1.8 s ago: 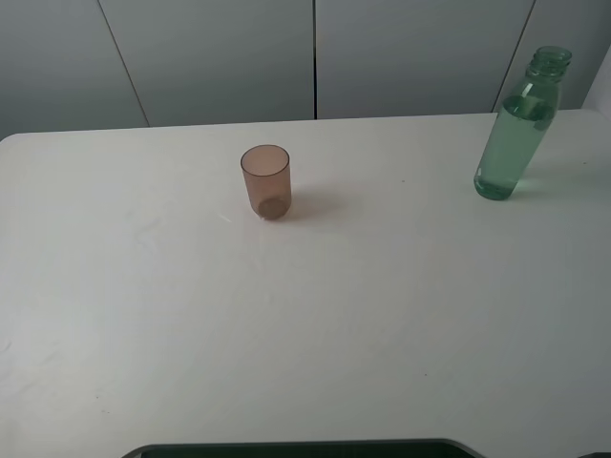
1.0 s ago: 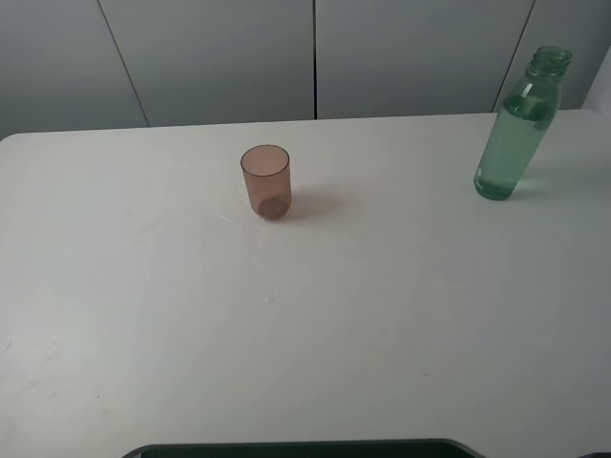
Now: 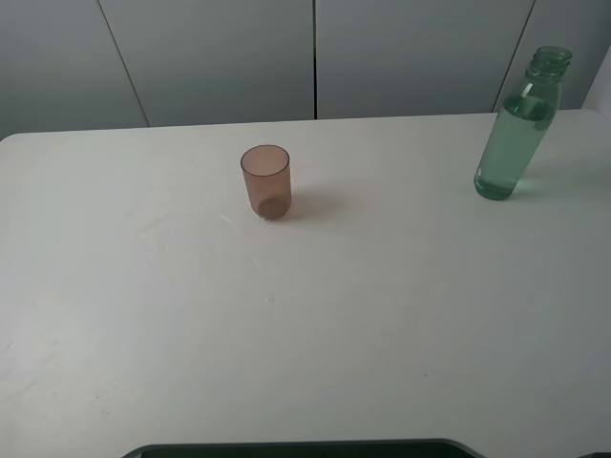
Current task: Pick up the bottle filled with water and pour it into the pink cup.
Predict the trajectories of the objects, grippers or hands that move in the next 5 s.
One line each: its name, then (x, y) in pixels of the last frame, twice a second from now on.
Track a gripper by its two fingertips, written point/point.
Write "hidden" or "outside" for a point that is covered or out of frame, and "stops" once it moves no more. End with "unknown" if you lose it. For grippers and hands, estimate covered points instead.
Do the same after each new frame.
black robot gripper: outside outside outside (552, 81)/(609, 83) (532, 96)/(605, 99) (507, 122)/(590, 126) (498, 135)/(581, 139) (494, 137)/(575, 140) (484, 132)/(565, 135) (475, 127)/(555, 130) (481, 122)/(553, 127)

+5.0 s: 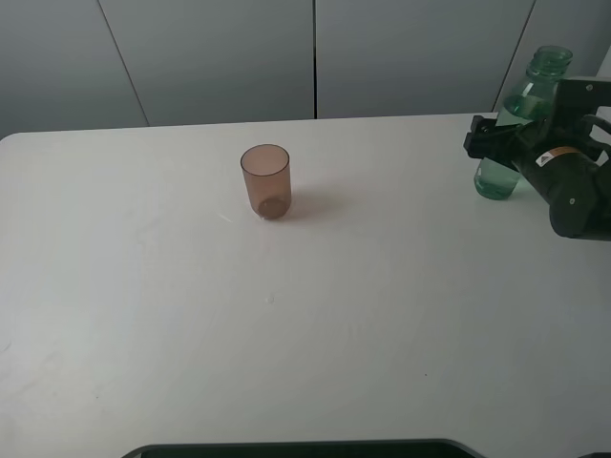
green transparent bottle: (521, 125) (516, 125) (516, 125) (521, 103) (513, 79) (480, 82) (441, 90) (402, 99) (383, 101) (386, 99) (382, 104)
black robot gripper: (481, 122)/(553, 127) (493, 124)/(537, 129) (493, 124)/(537, 128) (495, 104)/(541, 109) (486, 82)/(535, 86) (455, 86)/(504, 86) (419, 99)/(465, 91) (382, 112)/(426, 96) (365, 119)/(405, 95) (369, 121)/(403, 88) (369, 129)/(397, 90)

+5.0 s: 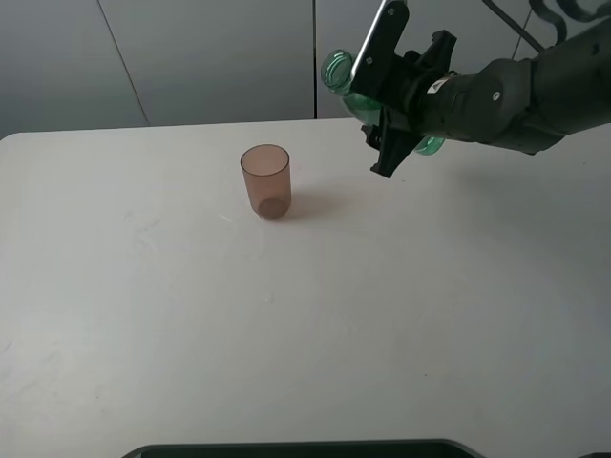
green transparent bottle: (382, 104) (368, 103) (364, 103) (354, 110) (345, 114) (342, 114) (339, 115) (336, 111) (331, 110) (331, 107) (333, 104)
black robot gripper: (369, 129)/(397, 90) (356, 128)/(383, 89) (353, 129)/(377, 86) (344, 134)/(365, 91) (338, 139)/(354, 95) (336, 139)/(347, 94) (335, 140)/(343, 95) (332, 137)/(339, 91) (328, 136)/(332, 90) (331, 134)/(329, 89) (335, 131)/(328, 86)

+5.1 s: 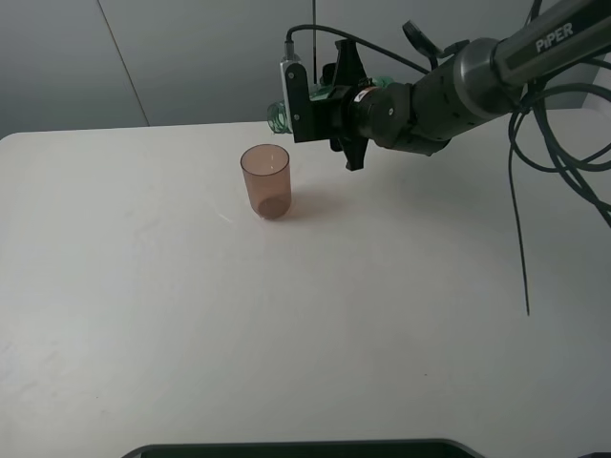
green transparent bottle: (333, 103) (334, 100) (334, 100) (335, 98) (336, 96) (337, 96) (338, 95) (340, 91) (341, 90) (340, 89) (338, 60)
black robot gripper: (336, 131)/(328, 86) (338, 129)/(327, 84) (340, 128)/(327, 84) (342, 125)/(327, 82) (343, 124)/(327, 80) (343, 124)/(327, 80) (345, 122)/(327, 78) (347, 119)/(329, 76) (345, 118)/(332, 73) (334, 115)/(343, 71) (321, 81)/(354, 49)

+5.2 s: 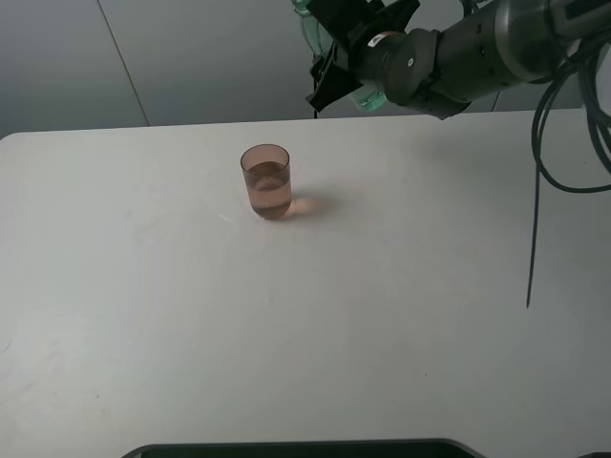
green transparent bottle: (337, 46) (413, 47) (489, 48) (521, 70) (524, 107) (522, 121) stops
black robot gripper: (318, 65)/(357, 38) (391, 60)/(434, 46) (464, 55)/(511, 53) (495, 70)/(544, 74) (499, 99)/(547, 104) (500, 92)/(561, 97) (509, 59)/(583, 63) (519, 32)/(600, 32) (533, 45)/(607, 41) (552, 94)/(609, 95) outside

